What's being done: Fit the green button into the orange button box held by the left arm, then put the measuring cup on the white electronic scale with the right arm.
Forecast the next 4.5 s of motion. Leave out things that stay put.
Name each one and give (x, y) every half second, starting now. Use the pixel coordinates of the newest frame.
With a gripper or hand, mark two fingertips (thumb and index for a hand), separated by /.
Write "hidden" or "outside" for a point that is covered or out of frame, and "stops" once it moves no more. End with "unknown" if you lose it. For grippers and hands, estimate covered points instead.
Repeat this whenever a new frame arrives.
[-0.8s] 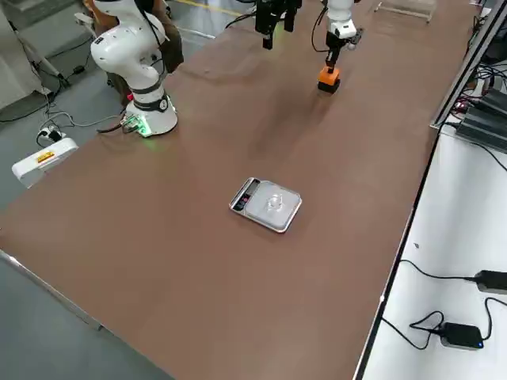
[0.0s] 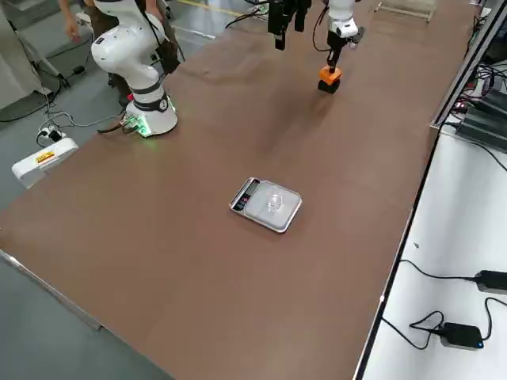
hand on the right: (156, 20)/(161, 22) outside outside outside outside (167, 9)/(171, 13) (185, 8)/(188, 12) (193, 11)/(196, 15) (194, 16)/(197, 19) (196, 21)/(199, 24)
robot's left gripper: (332, 71)/(332, 71) (332, 71)/(332, 71) (332, 71)/(332, 70) (333, 70)/(333, 70) (333, 69)/(333, 69) (339, 59)/(340, 58) (365, 27)/(366, 17) outside outside outside
robot's right gripper: (280, 48)/(297, 31) (281, 54)/(299, 38) (286, 56)/(304, 39) (290, 59)/(308, 42) (292, 64)/(309, 46) (293, 64)/(310, 47) (292, 65)/(310, 47) (292, 65)/(310, 47) (297, 62)/(314, 45) (298, 62)/(315, 44)

